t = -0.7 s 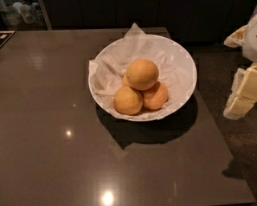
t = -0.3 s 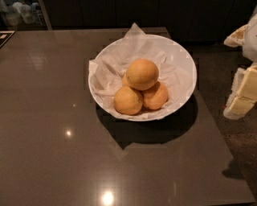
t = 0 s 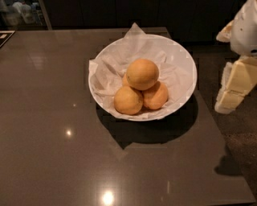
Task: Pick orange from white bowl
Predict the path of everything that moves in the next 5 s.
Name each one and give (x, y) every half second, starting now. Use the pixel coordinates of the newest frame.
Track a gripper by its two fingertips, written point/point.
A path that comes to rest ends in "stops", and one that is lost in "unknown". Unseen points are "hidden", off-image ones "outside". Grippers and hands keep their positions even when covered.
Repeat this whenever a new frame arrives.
white robot gripper with cream fingers: (221, 110)/(218, 39) (202, 97)/(192, 29) (188, 91)/(175, 31) (177, 88)/(164, 40) (168, 88)/(157, 48) (162, 89)/(152, 55) (156, 91)/(147, 59) (153, 92)/(144, 60) (151, 92)/(142, 63) (149, 92)/(142, 65) (148, 91)/(141, 65)

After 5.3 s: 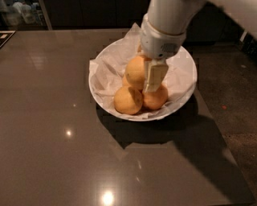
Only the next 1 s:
orange: (143, 72) (151, 72) (149, 75)
white robot gripper with cream fingers: (149, 91)/(142, 61) (156, 95)/(147, 59) (153, 100)/(145, 59)

